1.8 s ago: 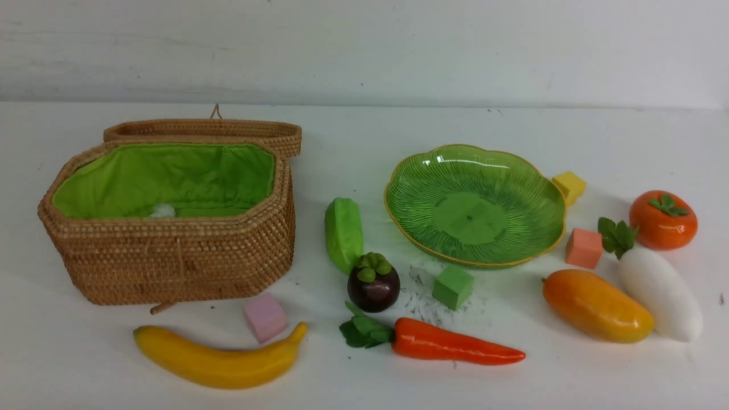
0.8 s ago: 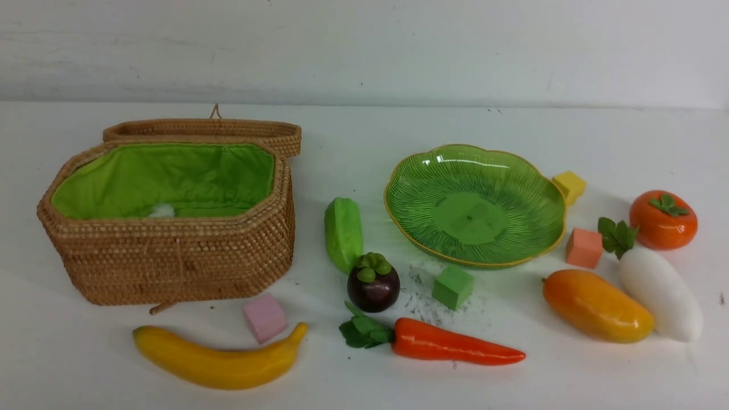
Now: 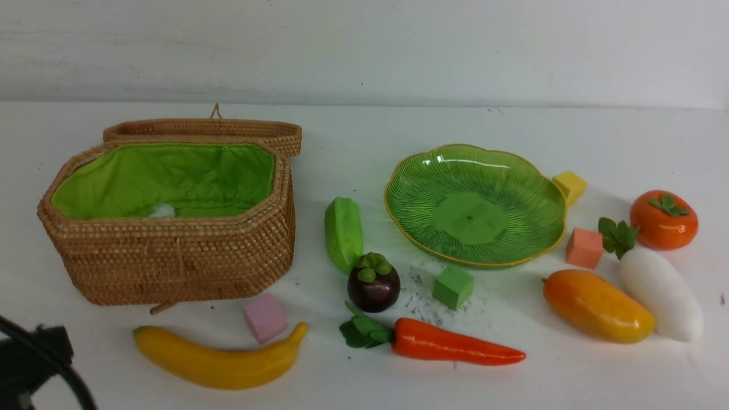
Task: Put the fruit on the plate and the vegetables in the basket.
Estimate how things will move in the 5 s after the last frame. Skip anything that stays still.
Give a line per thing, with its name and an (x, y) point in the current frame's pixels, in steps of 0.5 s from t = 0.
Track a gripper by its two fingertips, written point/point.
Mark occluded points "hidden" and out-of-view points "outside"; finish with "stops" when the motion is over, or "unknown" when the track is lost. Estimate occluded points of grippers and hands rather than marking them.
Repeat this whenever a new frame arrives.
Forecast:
yellow banana: (221, 362) (221, 362) (221, 362) (221, 362) (276, 314) (344, 254) (440, 204) (498, 207) (489, 223) (477, 224) (477, 224)
robot's left gripper: (57, 340)/(57, 340) outside outside (228, 353)/(231, 374) (234, 369)/outside (264, 327)/(270, 358) (493, 181)/(511, 203) (511, 186)/(530, 205) (505, 180)/(537, 207) (440, 127)/(440, 127) (390, 336)/(390, 336)

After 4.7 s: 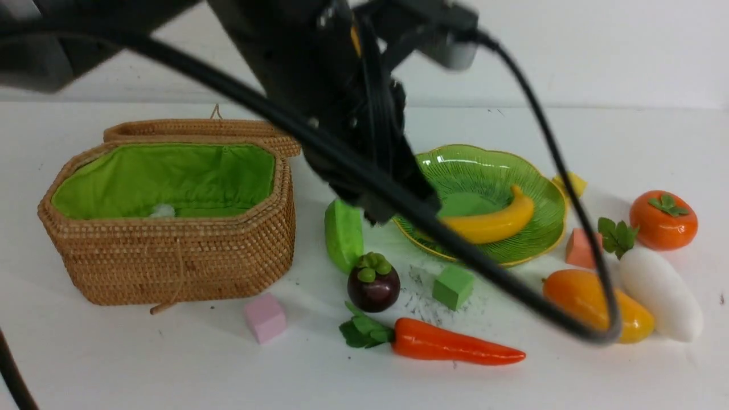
orange carrot with leaves: (433, 341) (433, 341) (420, 352) (400, 346) (219, 172) (136, 194) (141, 212) hidden hidden hidden (141, 212)
purple mangosteen: (374, 284) (374, 284) (374, 284) (374, 284) (374, 284) (374, 284) (374, 284) (374, 284) (366, 288) (347, 298) (339, 302)
robot's left gripper: (387, 215)/(387, 215) (446, 340)/(455, 355) (455, 336)/(464, 381) (436, 357)/(440, 384) (257, 146)/(273, 171) (161, 126)/(186, 158) (292, 167)/(310, 179) (388, 258)/(403, 286) (381, 258)/(400, 304) (380, 283)/(389, 304) (394, 263)/(403, 281)

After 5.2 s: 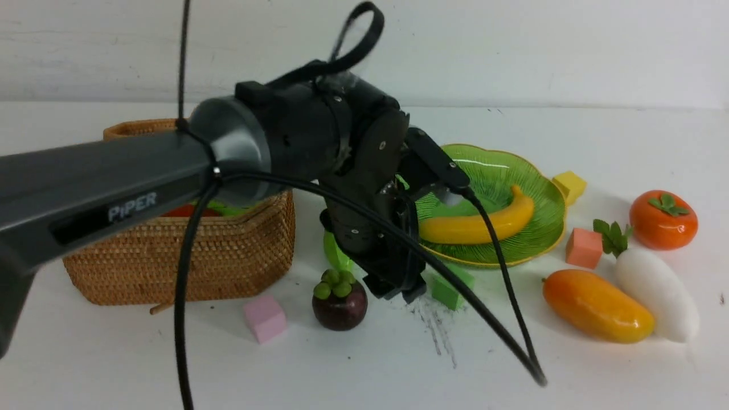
purple mangosteen: (339, 302) (339, 302) (339, 304) (358, 298) (388, 285) hidden (492, 240) (485, 237) stops
robot's left gripper: (367, 252)/(397, 290) (340, 260)/(379, 303) (332, 281)/(368, 321) (334, 290)/(367, 326) (431, 201)/(477, 226) (477, 171)/(514, 199) (473, 131)/(516, 159) (422, 175)/(422, 175) (348, 209)/(390, 229) (332, 216)/(374, 232) (335, 232)/(372, 247)

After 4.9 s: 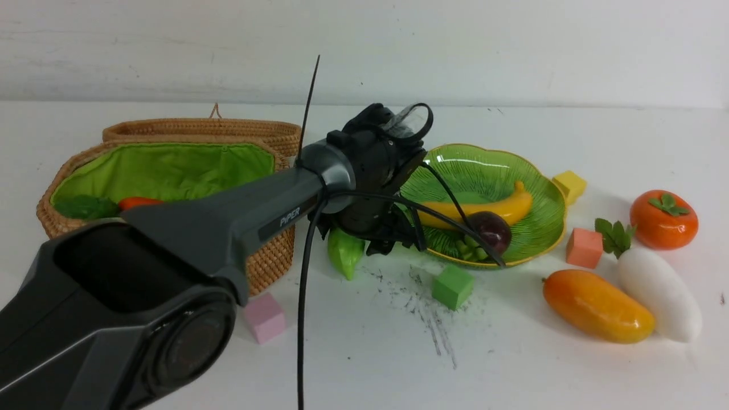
green gourd: (345, 237) (344, 224) (327, 162) (193, 120) (165, 174) (199, 207) hidden hidden hidden hidden hidden
orange-yellow mango: (598, 306) (598, 306) (598, 306) (598, 306) (598, 306) (598, 306) (598, 306) (598, 306) (598, 306) (596, 307) (587, 291)
robot's left gripper: (334, 231)/(374, 247) (331, 233)/(363, 247) (339, 151)/(379, 167) (201, 75)/(249, 99) (152, 161)/(180, 186) (153, 143)/(199, 168) (209, 146)/(209, 146) outside (82, 390)/(82, 390) (82, 395)/(82, 395) outside
robot's right gripper: outside outside outside outside outside outside (666, 314)/(687, 291) (673, 318)/(694, 301) (645, 315)/(681, 296) (597, 326)/(637, 294) (582, 344)/(612, 317)

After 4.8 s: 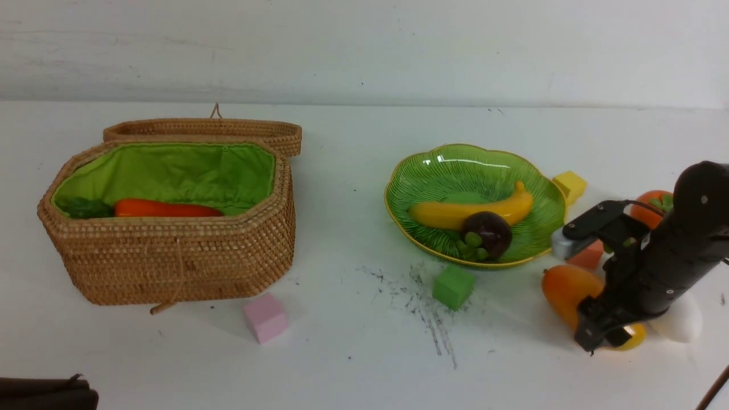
orange carrot with leaves: (139, 213) (139, 213) (139, 213) (139, 213) (139, 213) (139, 213) (139, 213) (139, 213) (143, 216) (146, 218) (152, 222)
orange-yellow mango: (592, 307) (579, 265) (547, 143) (521, 191) (520, 201) (519, 208) stops
white radish with leaves: (653, 286) (653, 286) (653, 286) (653, 286) (653, 286) (653, 286) (656, 284) (671, 236) (439, 218) (208, 200) (177, 190)
robot's left gripper: (84, 401)/(84, 401) outside (91, 325)/(91, 325) (106, 346)/(106, 346) (106, 346)/(107, 346) (106, 372)/(107, 373) (106, 372)/(107, 374) (103, 361)/(105, 364) outside outside (41, 330)/(43, 331)
robot's right gripper: (583, 345)/(616, 316) (576, 354)/(613, 336) (518, 170)/(560, 166) (497, 193)/(544, 188) (613, 174)/(633, 170) (687, 279)/(725, 277) (633, 313)/(677, 313) (636, 264)/(686, 269) (221, 59)/(264, 29) (162, 172)/(203, 131) (426, 33)/(436, 25)

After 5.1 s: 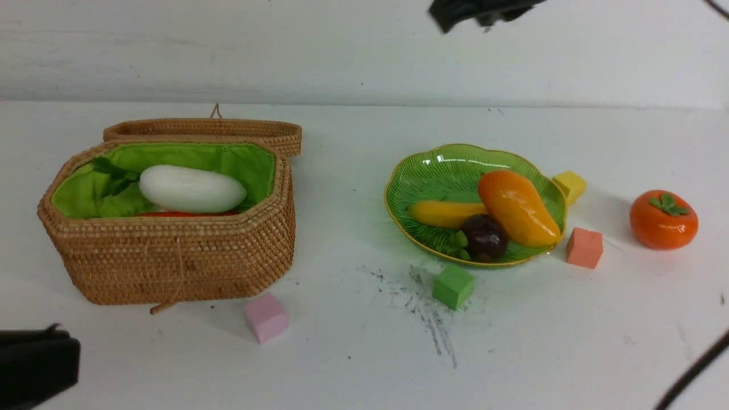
yellow banana: (474, 212) (474, 212) (474, 212) (474, 212) (474, 212) (474, 212) (474, 212) (474, 212) (470, 210) (460, 203) (458, 202)
orange persimmon: (663, 220) (663, 220) (663, 220) (655, 217) (648, 210) (621, 176) (484, 109) (472, 126) (466, 160) (472, 168) (471, 170)
robot's left gripper: (67, 350)/(68, 352) (105, 407)/(106, 409) (106, 388)/(108, 393) (178, 320)/(181, 324) (182, 319)/(185, 323) (172, 312)/(175, 316) (146, 318)/(150, 321) (143, 332)/(147, 335) (143, 330)/(148, 334) (137, 272)/(137, 272) (5, 346)/(5, 346)
robot's right gripper: (496, 8)/(497, 8) (713, 167)/outside (675, 195)/(718, 225) (658, 207)/(694, 234) (632, 208)/(664, 228) (637, 148)/(669, 166) (457, 112)/(490, 117) (455, 129)/(489, 131) (456, 132)/(496, 131) (505, 90)/(525, 89) outside

